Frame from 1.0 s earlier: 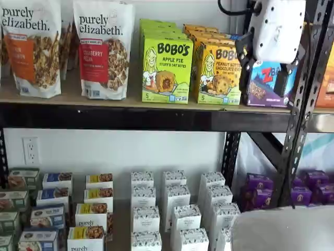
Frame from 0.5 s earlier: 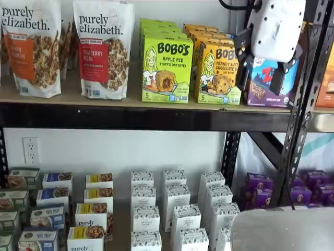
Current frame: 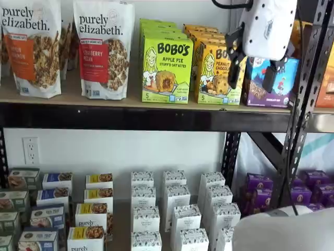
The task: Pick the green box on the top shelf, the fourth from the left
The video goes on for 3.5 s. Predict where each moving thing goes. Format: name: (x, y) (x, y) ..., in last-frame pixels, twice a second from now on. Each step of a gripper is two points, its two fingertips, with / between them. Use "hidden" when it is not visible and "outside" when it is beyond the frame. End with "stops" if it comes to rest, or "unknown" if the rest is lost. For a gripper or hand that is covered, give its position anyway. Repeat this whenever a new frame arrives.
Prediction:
white robot gripper with black fingers: (233, 88)/(268, 92) (223, 83)/(258, 87) (216, 77)/(251, 81) (209, 70)/(244, 72) (200, 59)/(234, 61) (191, 49)/(225, 51) (184, 44)/(217, 46) (177, 41)/(210, 42)

